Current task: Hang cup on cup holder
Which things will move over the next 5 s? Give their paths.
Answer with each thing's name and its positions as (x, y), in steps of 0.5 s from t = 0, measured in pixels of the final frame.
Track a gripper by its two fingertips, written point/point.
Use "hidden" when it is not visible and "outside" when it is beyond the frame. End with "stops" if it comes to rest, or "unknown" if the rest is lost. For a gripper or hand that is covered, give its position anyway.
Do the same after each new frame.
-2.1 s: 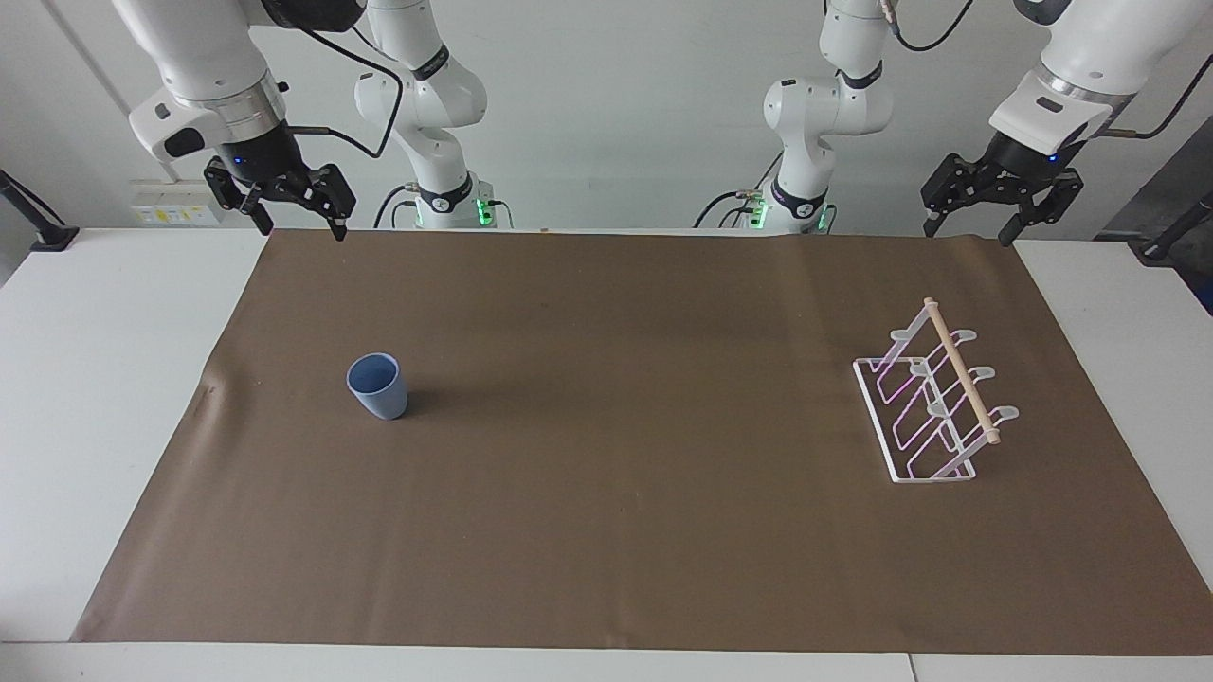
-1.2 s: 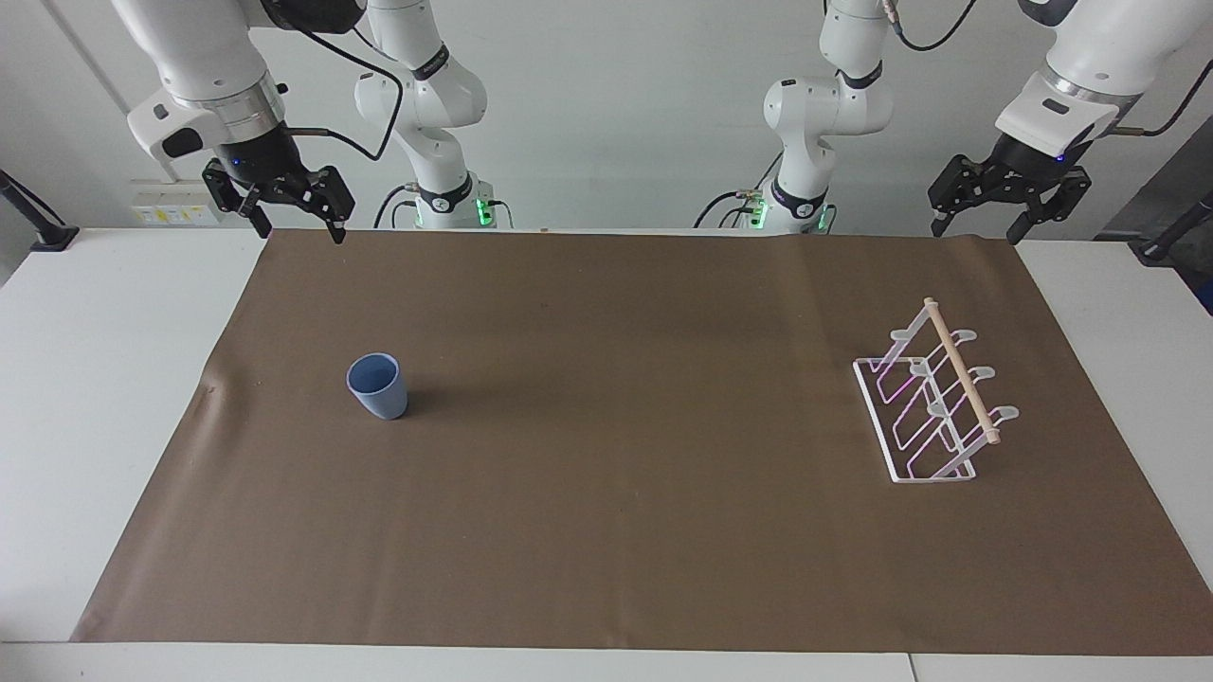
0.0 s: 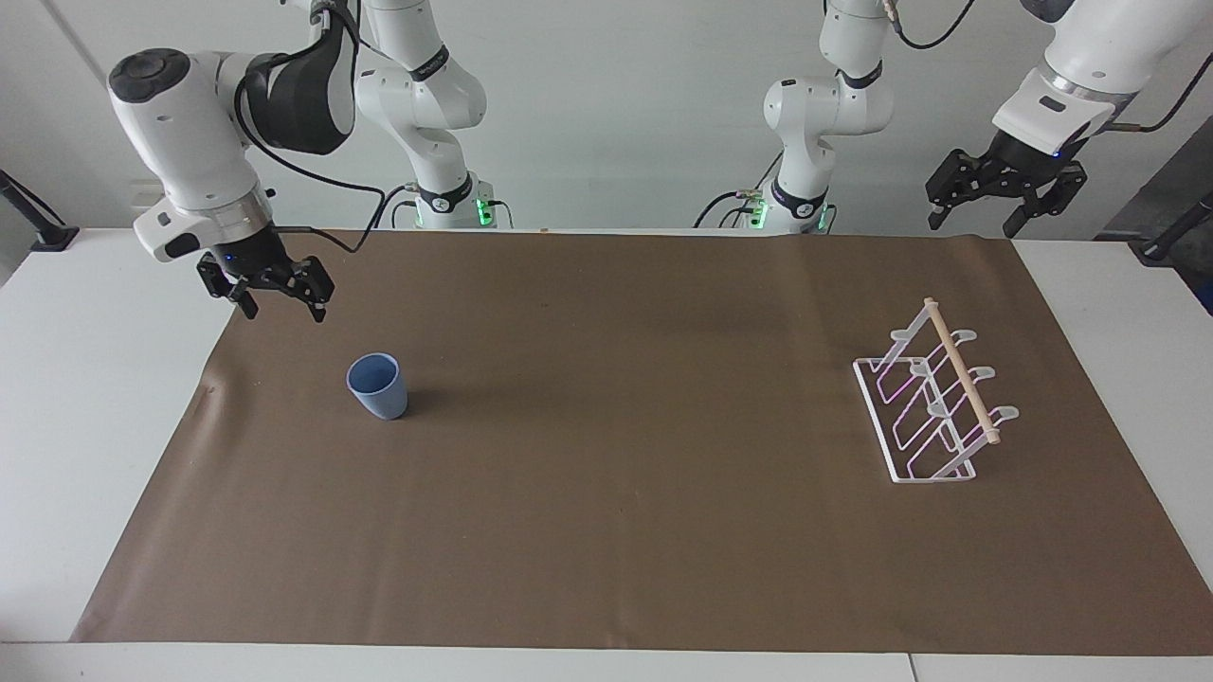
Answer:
blue cup: (377, 386) (377, 386) (377, 386) (377, 386) (377, 386) (378, 385) (386, 373) (411, 344) (457, 309) (502, 273) (539, 242)
robot's right gripper: (256, 314)/(319, 317) (285, 376)/(344, 376) (296, 380)/(354, 380) (308, 384)/(364, 383) (324, 385)/(364, 384) (355, 388)/(358, 388) (353, 370)/(356, 370) (373, 341)/(376, 340) (437, 304)/(439, 303) (478, 268)/(480, 266) (518, 250)/(519, 248)

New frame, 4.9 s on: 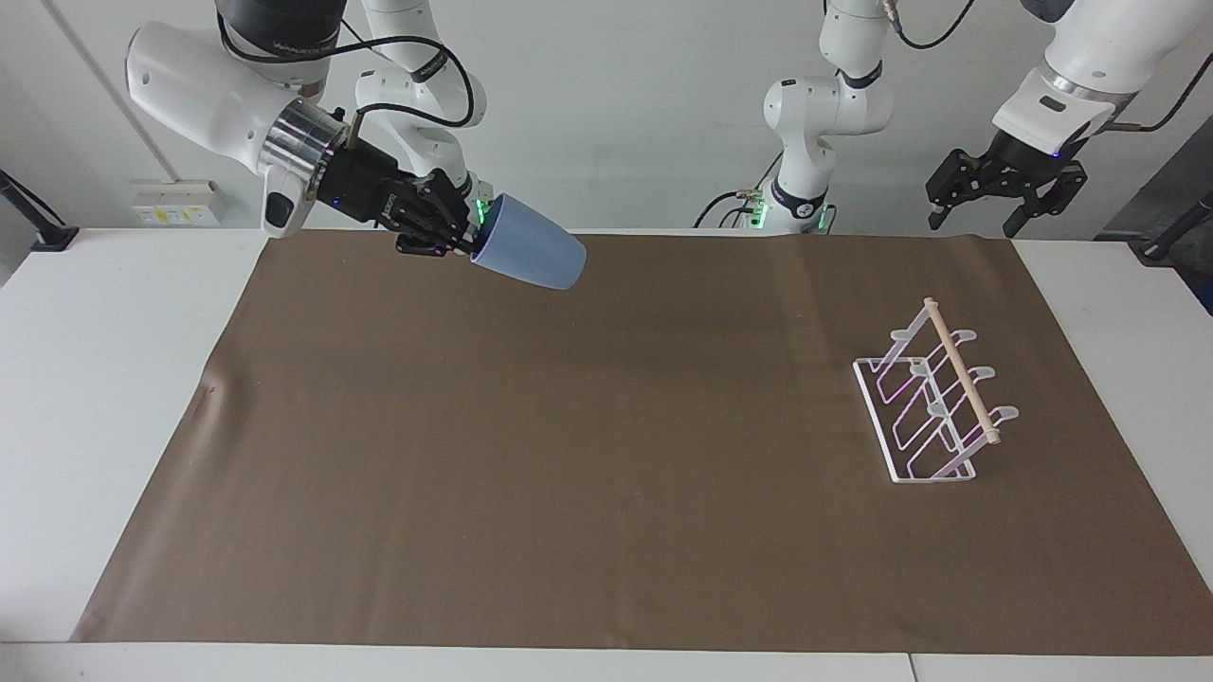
blue cup: (529, 244) (573, 240) (620, 249) (637, 252) stops
robot's left gripper: (936, 223)/(1006, 229) (917, 223)/(985, 229) (844, 223)/(885, 213) (783, 227)/(779, 196) (758, 223)/(733, 178) (708, 244)/(686, 195) (683, 271)/(664, 220) (664, 284)/(646, 233) (657, 288)/(643, 247) stops
robot's right gripper: (511, 248)/(512, 246) (540, 250)/(540, 248) (596, 261)/(596, 259) (612, 262)/(613, 261) (612, 263)/(613, 261) (611, 264)/(612, 262) (611, 265)/(612, 263) (611, 265)/(612, 263) (610, 266)/(611, 265) (609, 269)/(610, 265) (597, 274)/(607, 249)

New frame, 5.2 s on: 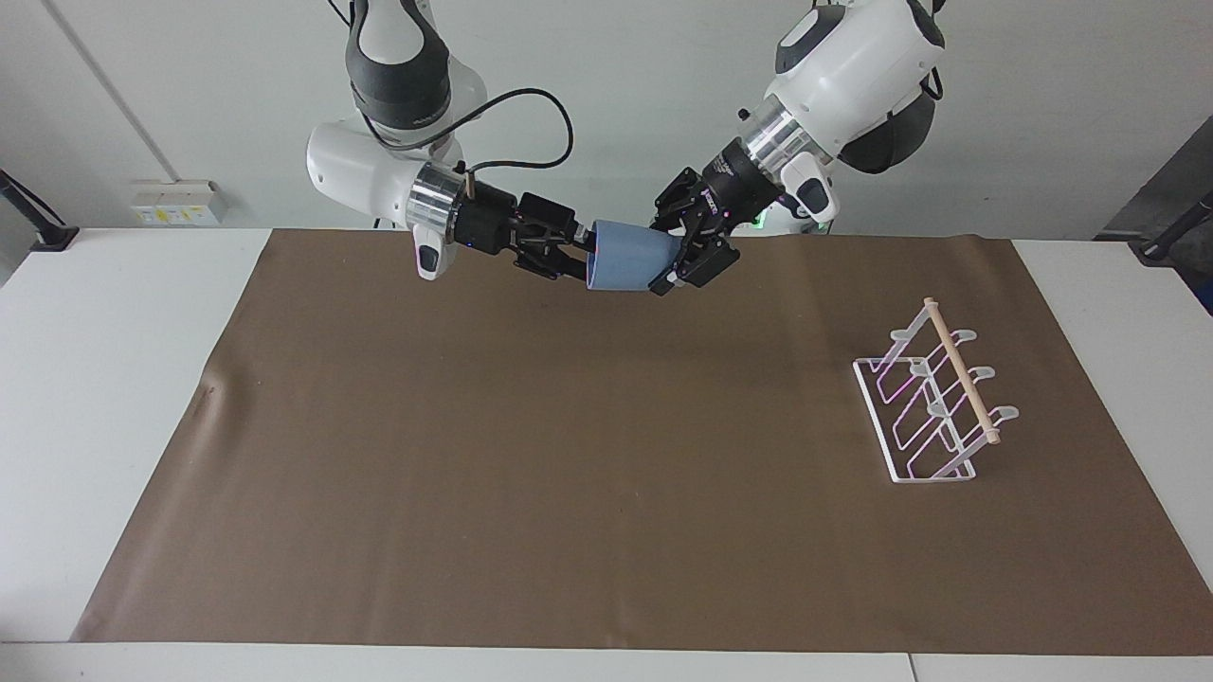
blue cup: (635, 256) (688, 291) (733, 317) (791, 335) (848, 348) (904, 362) (971, 393) (959, 404) (950, 409) (915, 426) (916, 426)
robot's left gripper: (662, 290)/(648, 251) (713, 316)/(693, 277) (768, 342)/(748, 305) (837, 357)/(819, 323) (919, 366)/(897, 334) (972, 389)/(954, 354) (1003, 408)/(987, 370) (988, 418)/(977, 381) (980, 422)/(972, 383) (979, 422)/(970, 375) (931, 403)/(935, 358)
robot's right gripper: (592, 275)/(605, 245) (570, 280)/(598, 248) (513, 304)/(564, 277) (452, 319)/(512, 300) (375, 310)/(442, 300) (287, 274)/(359, 272) (236, 243)/(305, 246) (242, 249)/(310, 253) (252, 252)/(321, 255) (256, 249)/(324, 252) (252, 241)/(322, 243)

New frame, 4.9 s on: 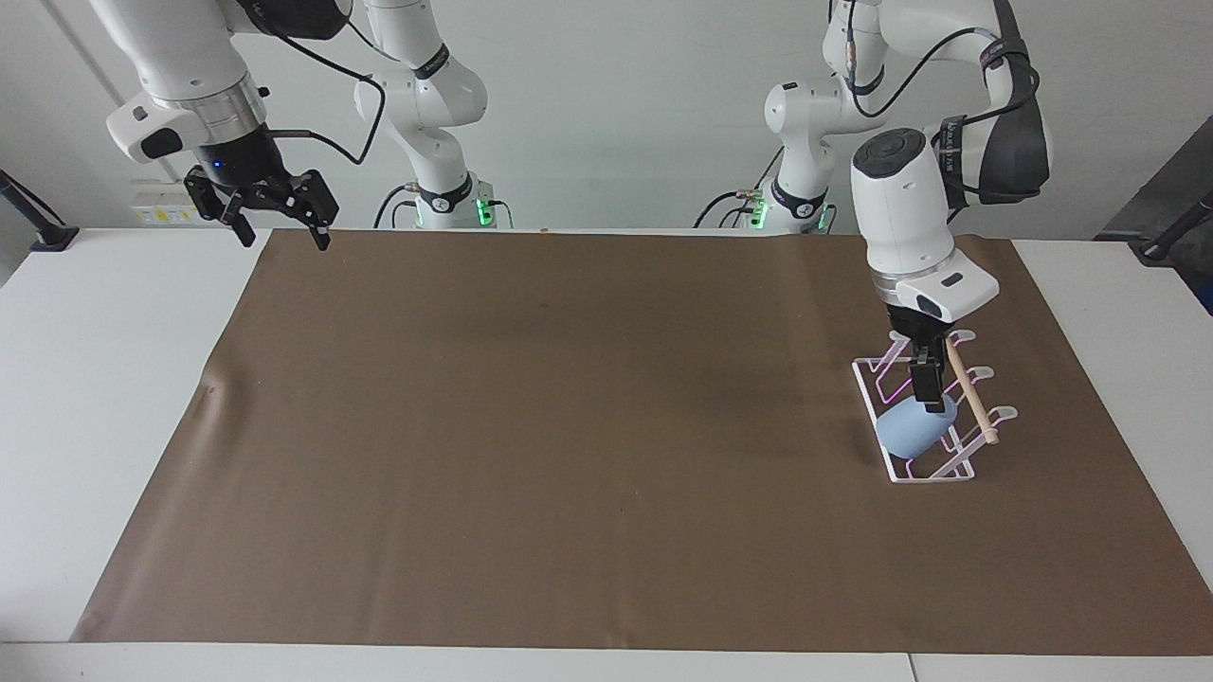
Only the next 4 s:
robot's left gripper: (939, 407)/(942, 361) (899, 345)/(927, 306) (895, 296)/(952, 279) (927, 259)/(993, 256) (926, 234)/(995, 237) (926, 228)/(994, 231) stops

